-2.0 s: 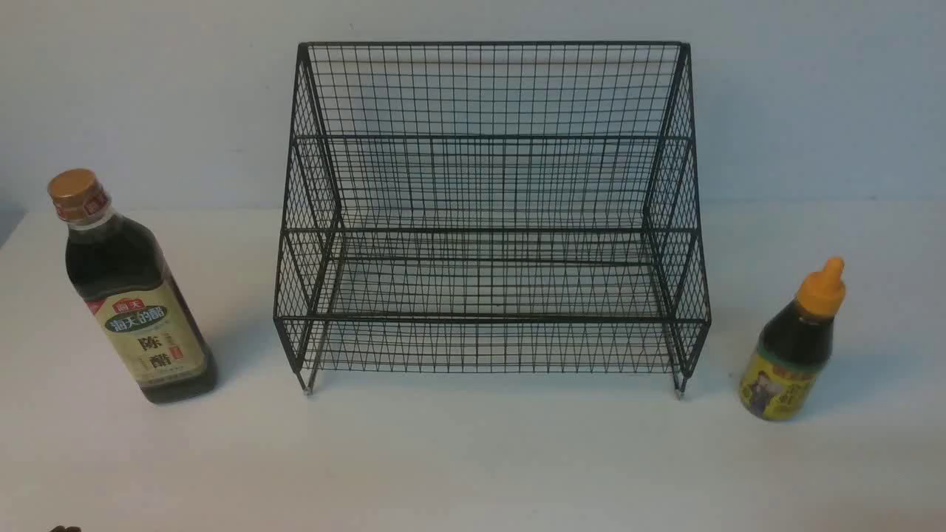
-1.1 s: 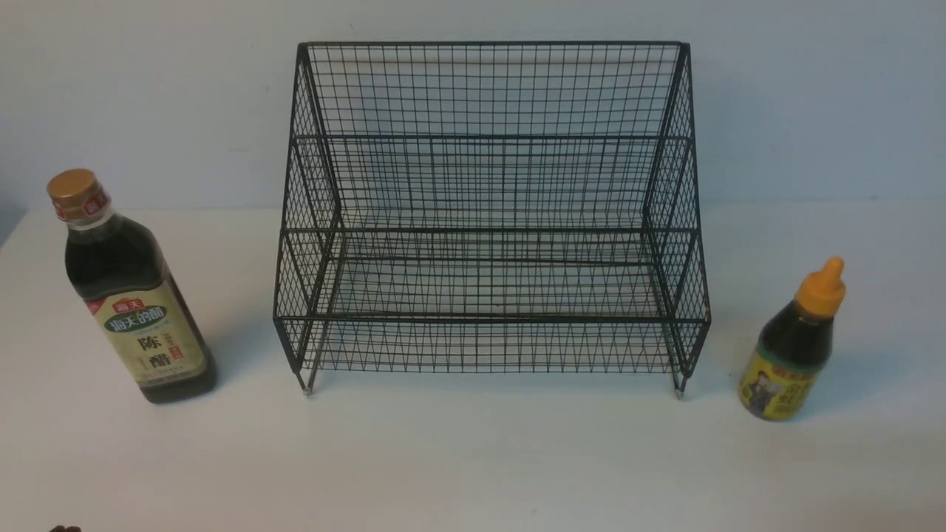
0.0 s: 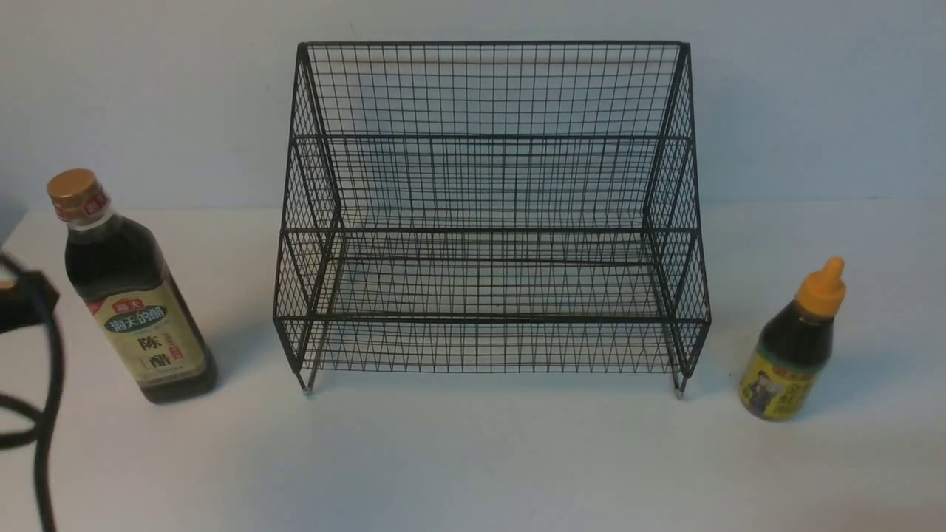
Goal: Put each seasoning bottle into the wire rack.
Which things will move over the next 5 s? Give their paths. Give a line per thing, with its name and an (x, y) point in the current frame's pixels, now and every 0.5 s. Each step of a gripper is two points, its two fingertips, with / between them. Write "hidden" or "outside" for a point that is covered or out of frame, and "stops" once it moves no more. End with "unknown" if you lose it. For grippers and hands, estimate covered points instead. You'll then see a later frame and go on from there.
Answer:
tall vinegar bottle with gold cap: (136, 294) (136, 294) (136, 294) (130, 275) (120, 243) (110, 210) (177, 95) (310, 70) (344, 103) (352, 144) (359, 185)
robot's left gripper: outside (27, 154)/(99, 150) (45, 164)/(125, 158) (53, 190)/(131, 184) (70, 187)/(116, 183) (60, 97)/(110, 99) outside outside (370, 9)/(407, 13) (392, 84)/(426, 90) (349, 76)/(383, 80)

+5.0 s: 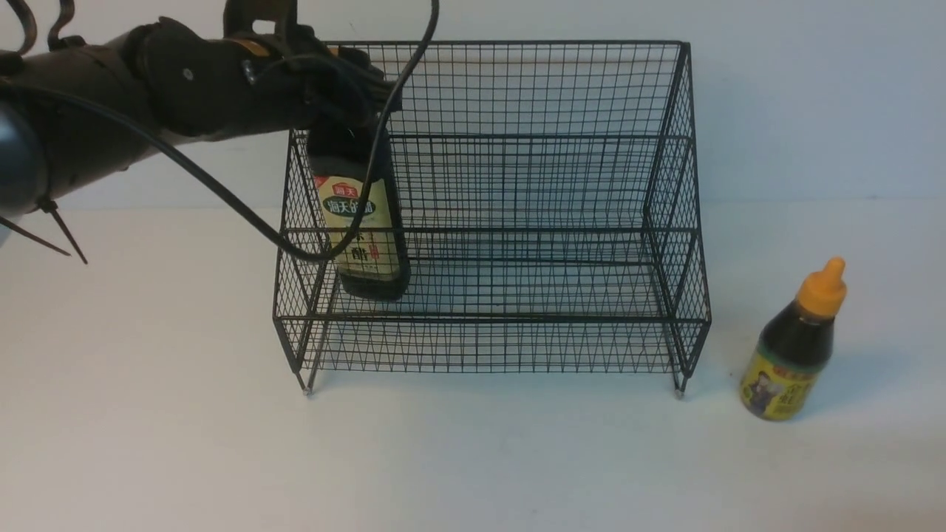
tall vinegar bottle with gold cap: (359, 185) (361, 185) (365, 186) (381, 186) stops
robot's left gripper: (349, 76)/(383, 80) (347, 75)/(381, 78) (332, 46)/(383, 50) outside outside outside outside outside outside stops

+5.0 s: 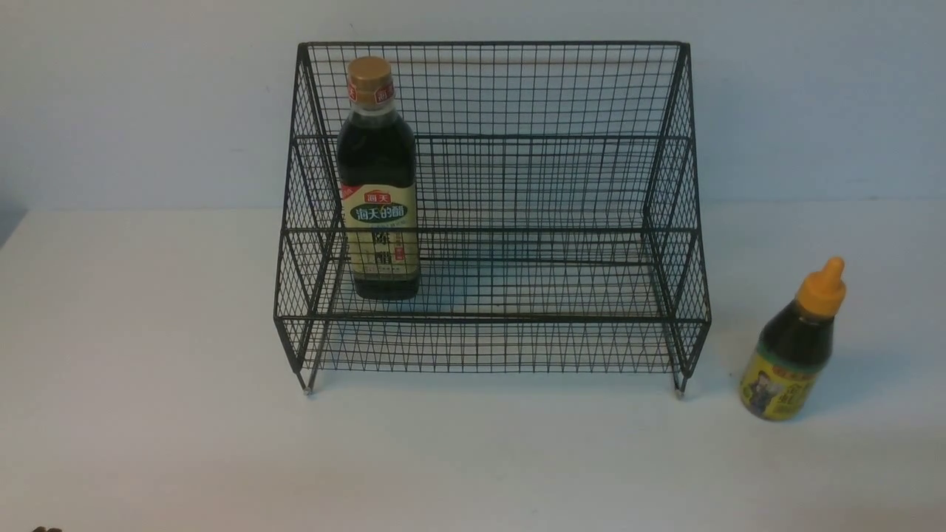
small sauce bottle with orange nozzle: (792, 346) (792, 346) (792, 346) (792, 346) (798, 339) (827, 308) (845, 241) (798, 78) (673, 89) (638, 116) (621, 127)
robot's right gripper: outside outside outside (888, 220)/(923, 219) (804, 249)/(857, 248) (773, 284)/(805, 281) (865, 141)/(907, 135) outside outside (602, 40)/(621, 36) (578, 40)/(594, 27)

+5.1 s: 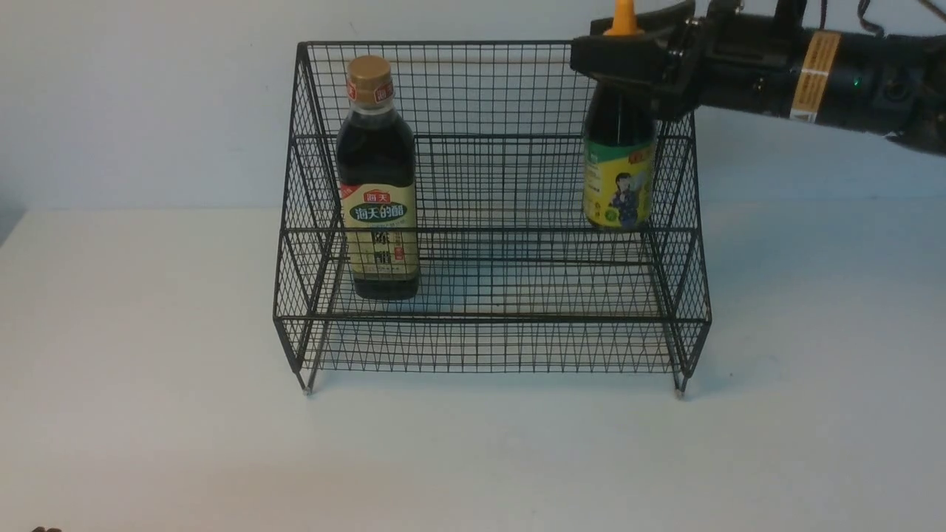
small sauce bottle with orange nozzle: (621, 127) (640, 105) (742, 11) (702, 178) (657, 211) (630, 257) (620, 283) stops
robot's right gripper: (575, 50)/(589, 35) (593, 19)/(611, 8) outside (680, 79)/(718, 70) (627, 118)/(661, 111) (606, 178)/(638, 172) (596, 203)/(627, 197) (606, 158)/(662, 142) outside outside outside

